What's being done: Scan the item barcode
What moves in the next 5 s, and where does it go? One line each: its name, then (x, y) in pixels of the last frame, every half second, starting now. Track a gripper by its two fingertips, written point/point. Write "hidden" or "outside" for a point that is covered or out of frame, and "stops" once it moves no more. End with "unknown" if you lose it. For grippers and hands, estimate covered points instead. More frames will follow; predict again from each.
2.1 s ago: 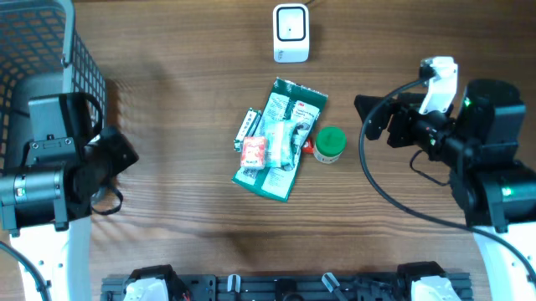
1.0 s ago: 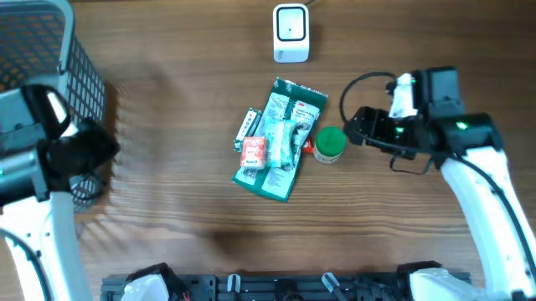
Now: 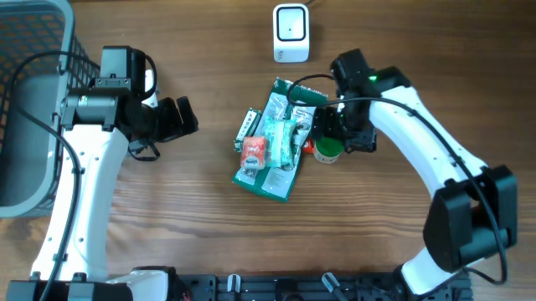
green-lidded jar: (329, 145) (329, 145) (329, 145) (329, 146) (325, 141) (299, 142) (289, 144) (310, 107) (346, 47) hidden hidden
robot's left gripper: (152, 139)/(194, 123) (152, 139)/(194, 123) (152, 139)/(194, 123) (152, 139)/(194, 123) (152, 139)/(194, 123) (145, 126)/(188, 110) (110, 117)/(152, 97) stops
robot's right gripper: (315, 139)/(352, 147) (315, 141)/(350, 148) (313, 143)/(344, 149) (315, 147)/(344, 154) (312, 129)/(336, 139) (285, 136)/(304, 155) (280, 133)/(297, 155) (289, 118)/(310, 131) (334, 47)/(364, 49) outside (291, 5)/outside

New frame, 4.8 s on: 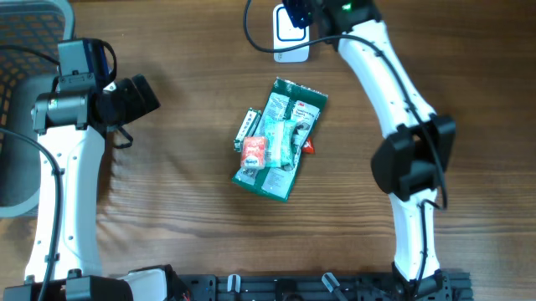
robot's right gripper: (290, 3)/outside (287, 0)/outside (282, 7)/outside (283, 16)/(308, 8) (281, 16)/(306, 8) outside (390, 101)/(416, 107) (386, 106)/(424, 116) (382, 57)/(402, 64) (292, 111)/(311, 112) (276, 138)/(293, 139)

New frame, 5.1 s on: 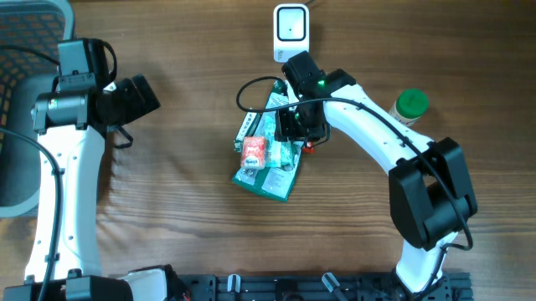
light teal wipes packet: (279, 143) (279, 143) (279, 143) (280, 141) (300, 109) (291, 115) (296, 105) hidden hidden hidden (292, 16)
small red tissue pack: (253, 153) (253, 153) (253, 153) (253, 153) (264, 153) stops
robot's right gripper: (277, 138)/(294, 138) (281, 133)/(298, 133) (279, 132)/(297, 133) (284, 135)/(287, 136) (307, 105)/(309, 105) (299, 111)/(301, 111) (324, 35)/(326, 34) outside outside outside (279, 8)/(280, 6)

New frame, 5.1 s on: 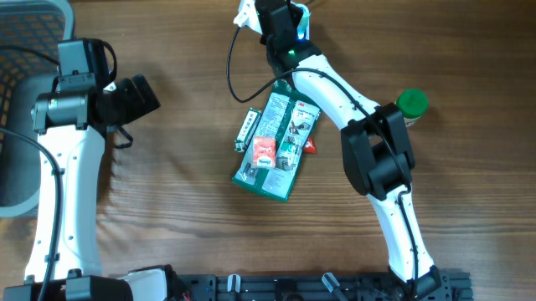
green-lidded jar: (408, 108) (408, 108) (408, 108) (408, 108) (408, 108) (408, 108) (408, 108) (408, 108) (408, 108) (410, 109) (424, 114)
light teal wipes packet: (292, 16) (296, 10) (296, 7) (290, 12) (295, 14) (306, 48) (313, 68) (317, 67) (337, 72) (362, 112) (393, 120)
robot's right gripper: (280, 9)/(281, 7) outside outside (281, 3)/(281, 3) outside (353, 49)/(360, 45) (324, 59)/(340, 64) (307, 75)/(318, 81) (342, 74)/(343, 75) (363, 118)/(364, 118) (402, 125)/(403, 125)

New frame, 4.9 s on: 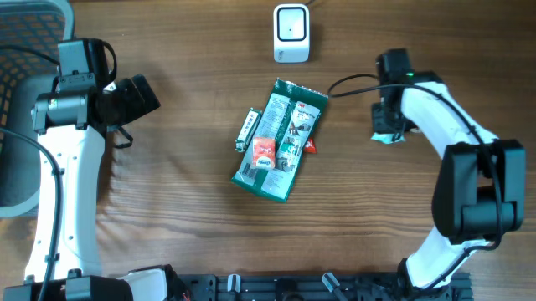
green-lidded jar: (422, 114) (433, 116) (438, 117) stops
light teal wipes packet: (391, 120) (402, 119) (407, 118) stops
small red tissue pack: (264, 153) (264, 153) (264, 153) hidden hidden (264, 153) (264, 153) (267, 151) (272, 148) (277, 145) (279, 144)
robot's right gripper: (396, 126)/(398, 126) (398, 108)/(422, 107) (323, 108)/(339, 107) (227, 145)/(238, 141) (242, 163)/(246, 162) (289, 156)/(293, 155) (262, 133)/(263, 133) (235, 159)/(235, 159) (290, 165)/(290, 165) (301, 136)/(301, 136) (283, 139)/(297, 145)

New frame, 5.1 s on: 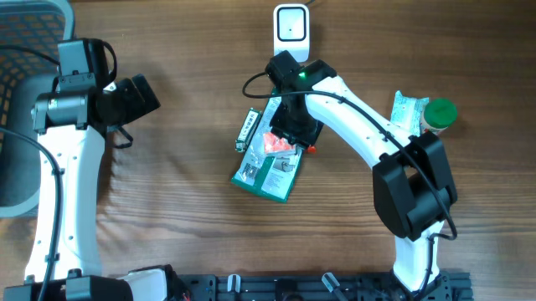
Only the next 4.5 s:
small red tissue pack: (279, 144) (279, 144) (278, 143) (268, 128) (265, 125) (265, 125) (265, 125) (265, 122) stops
robot's right gripper: (282, 138)/(297, 145) (282, 138)/(301, 150) (266, 139)/(297, 162) (239, 99)/(268, 124) (238, 97)/(267, 122) (238, 97)/(267, 122) (238, 97)/(267, 122) (236, 93)/(264, 119) (255, 111)/(266, 117) (278, 96)/(291, 100)

